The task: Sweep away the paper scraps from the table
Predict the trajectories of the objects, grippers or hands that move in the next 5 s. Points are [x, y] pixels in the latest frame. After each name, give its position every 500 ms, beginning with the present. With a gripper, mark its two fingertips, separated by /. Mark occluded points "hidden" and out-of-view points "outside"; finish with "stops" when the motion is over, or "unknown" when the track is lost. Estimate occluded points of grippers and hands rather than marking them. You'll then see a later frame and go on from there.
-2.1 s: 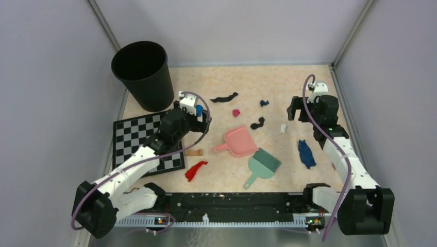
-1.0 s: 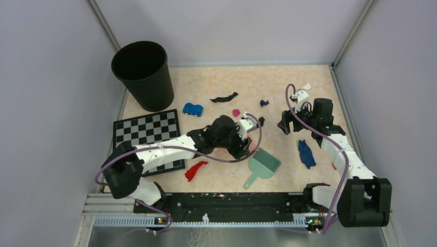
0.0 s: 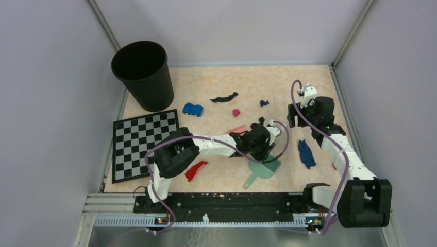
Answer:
green hand brush: [262, 168] [262, 169] [257, 151] [246, 142] [241, 140] [238, 144] [236, 142] [238, 141] [243, 141] [248, 142] [249, 140]
robot's left gripper: [263, 154]/[267, 158] [265, 156]/[265, 156] [259, 134]/[259, 134] [239, 132]/[239, 132] [234, 127]/[234, 127] [229, 134]/[229, 134] [229, 130]/[229, 130] [229, 128]/[229, 128] [229, 129]/[229, 127] [224, 127]/[225, 122] [220, 122]/[234, 121]
robot's right gripper: [288, 117]/[304, 113] [290, 115]/[306, 111] [285, 116]/[300, 112] [271, 123]/[281, 118] [252, 141]/[259, 131] [246, 155]/[253, 141] [245, 154]/[251, 139] [252, 145]/[255, 135] [254, 136]/[254, 135] [260, 141]/[265, 132] [267, 153]/[272, 144]

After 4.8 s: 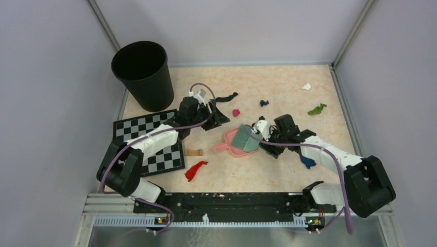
green hand brush: [249, 140] [249, 139] [251, 136] [249, 135] [244, 150] [242, 151] [241, 153] [238, 156] [234, 154] stops
robot's left gripper: [222, 124]/[230, 120] [210, 115]/[225, 116] [214, 116]/[227, 121] [232, 128]/[239, 144] [237, 141]/[238, 155] [238, 149]/[238, 160] [237, 155]/[237, 156] [235, 156]/[235, 157] [233, 148]/[233, 149] stops
robot's right gripper: [268, 152]/[273, 143] [266, 149]/[269, 144] [269, 147]/[270, 145] [262, 143]/[263, 141] [256, 156]/[256, 155] [255, 157]/[255, 156] [254, 157]/[255, 153] [255, 149]/[253, 147] [256, 152]/[255, 146] [255, 146]/[255, 143] [255, 147]/[255, 145]

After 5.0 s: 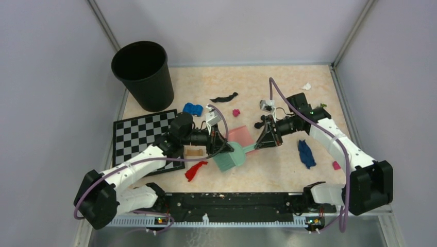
green hand brush: [233, 156] [234, 156] [242, 144] [263, 116] [268, 113] [268, 114] [282, 118] [329, 127] [333, 137] [310, 144] [300, 144]
pink dustpan: [238, 142] [238, 142] [238, 142] [238, 142] [239, 142] [240, 145] [244, 150] [257, 162] [265, 168] [275, 164] [277, 161]
large dark blue paper scrap: [307, 154] [307, 154] [307, 154] [307, 154] [307, 154] [307, 154] [307, 154] [307, 154] [304, 155] [285, 159] [274, 161]
magenta paper scrap: [337, 165] [337, 165] [337, 165] [337, 165] [337, 165] [337, 165] [337, 165] [337, 165] [332, 165] [299, 167] [282, 168]
robot's left gripper: [234, 149]/[234, 149] [236, 150]/[237, 150] [229, 136]/[234, 147] [224, 136]/[230, 151] [219, 141]/[223, 155] [221, 150]/[223, 154] [224, 156]/[226, 160] [237, 165]/[238, 170] [244, 162]/[245, 167] [258, 158]/[259, 163] [257, 159]/[258, 164]
robot's right gripper: [255, 147]/[255, 146] [255, 147]/[254, 145] [259, 137]/[259, 136] [279, 114]/[280, 114] [282, 113]/[282, 113] [281, 115]/[282, 115] [291, 114]/[292, 113] [341, 131]/[342, 130] [347, 149]/[348, 149] [320, 143]/[321, 143] [310, 141]/[311, 141]

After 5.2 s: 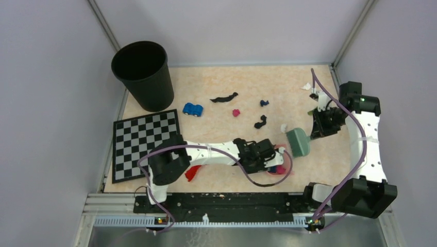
green hand brush: [300, 141] [302, 133] [305, 115] [302, 104] [287, 118] [287, 112] [305, 76] [303, 96] [295, 110] [288, 116] [303, 102]
pink dustpan: [274, 160] [275, 160] [276, 155] [274, 149] [271, 147] [275, 143] [276, 143] [273, 141] stops
large dark blue paper scrap: [272, 161] [272, 159] [273, 156] [273, 152] [269, 150] [273, 146] [275, 146] [272, 144] stops
magenta paper scrap: [281, 169] [279, 169] [282, 164] [283, 157] [277, 154] [281, 149] [284, 150] [281, 149] stops
white paper scrap: [306, 87] [306, 87] hidden hidden hidden hidden [306, 87] [304, 97] [293, 118] [283, 134] [282, 135]
robot's left gripper: [250, 160]/[251, 170] [252, 160]/[254, 169] [254, 164]/[255, 168] [251, 154]/[253, 159] [248, 150]/[249, 154] [251, 147]/[253, 152] [254, 149]/[256, 153] [252, 148]/[254, 152] [249, 145]/[251, 149] [252, 147]/[254, 151] [252, 148]/[254, 152]
robot's right gripper: [313, 137]/[314, 137] [315, 130]/[316, 129] [325, 108]/[326, 108] [305, 99]/[306, 98] [291, 114]/[291, 113] [291, 113]/[292, 112] [314, 77]/[315, 76] [306, 82]/[306, 82] [296, 110]/[296, 109] [287, 115]/[288, 114] [318, 98]/[318, 97]

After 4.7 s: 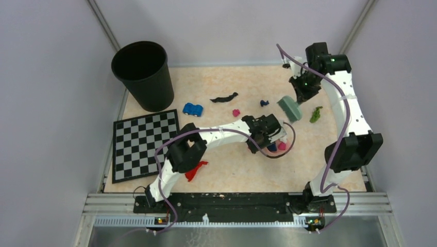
green hand brush: [291, 107] [313, 98] [307, 112] [291, 132] [299, 118] [298, 116] [294, 108] [295, 108] [294, 109] [292, 109] [290, 110]
pink dustpan: [272, 139] [272, 139] [272, 139] [275, 141] [275, 143] [277, 135] [266, 129] [245, 103] [232, 75] [214, 52] [172, 40]
large dark blue paper scrap: [272, 143] [271, 143] [271, 143] [271, 144] [270, 147] [271, 140] [260, 135] [240, 109] [231, 82] [214, 59] [173, 48]
magenta paper scrap: [282, 146] [281, 147] [281, 147] [279, 150] [279, 153] [281, 144] [270, 138] [249, 110] [240, 81] [223, 54] [178, 38]
white paper scrap: hidden hidden hidden hidden hidden [281, 137] [270, 132] [248, 104] [237, 75] [217, 50] [174, 38]
white paper scrap: [283, 135] [282, 135] [282, 134] hidden [278, 131] [277, 124] [264, 118] [238, 90] [222, 64] [203, 41] [166, 30]
green paper scrap: [315, 115] [315, 115] [305, 122] [285, 141] [283, 139] [284, 130] [271, 124] [246, 96] [232, 68] [213, 45] [168, 35]
robot's left gripper: [252, 147]/[254, 151] [251, 148]/[253, 152] [250, 147]/[252, 151] [252, 147]/[254, 151] [251, 151]/[252, 155] [251, 144]/[253, 148] [240, 142]/[242, 146] [222, 123]/[225, 126] [218, 99]/[222, 101] [208, 79]/[213, 80] [178, 66]/[181, 65]
robot's right gripper: [300, 102]/[301, 101] [330, 101]/[331, 100] [317, 109]/[318, 108] [295, 128]/[295, 127] [307, 113]/[308, 112] [307, 115]/[308, 114] [303, 108]/[304, 108] [305, 111]/[306, 112] [304, 112]/[305, 112] [302, 112]/[303, 112] [300, 113]/[301, 113]

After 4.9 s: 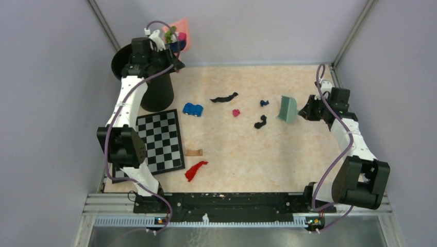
green hand brush: [290, 110] [289, 111] [288, 112] [287, 113] [287, 113] [286, 114] [286, 114] [287, 113] [279, 117] [236, 141] [207, 161]
pink dustpan: [175, 39] [162, 43] [148, 48] [138, 48] [130, 48] [133, 46] [150, 37] [170, 43] [191, 83] [186, 100] [175, 98]
large dark blue paper scrap: [175, 46] [160, 55] hidden hidden hidden hidden hidden hidden hidden hidden hidden
magenta paper scrap: [182, 36] [165, 46] hidden hidden hidden hidden hidden hidden hidden hidden hidden
green paper scrap: [171, 33] [157, 45] hidden hidden hidden hidden hidden hidden hidden hidden hidden
robot's left gripper: [181, 67]/[185, 66] [173, 68]/[175, 66] [166, 67]/[165, 64] [156, 60]/[152, 58] [154, 59]/[151, 57] [156, 59]/[153, 57] [151, 35]/[154, 33] [179, 75]/[183, 75] [192, 114]/[196, 115] [179, 123]/[184, 123] [174, 123]/[179, 123]
robot's right gripper: [301, 113]/[301, 113] [299, 114]/[300, 114] [299, 115]/[299, 115] [298, 115]/[299, 115] [298, 115]/[299, 115] [297, 116]/[298, 116] [297, 116]/[298, 116] [297, 116]/[298, 116] [294, 112]/[295, 112] [247, 141]/[248, 140] [221, 148]/[221, 148]

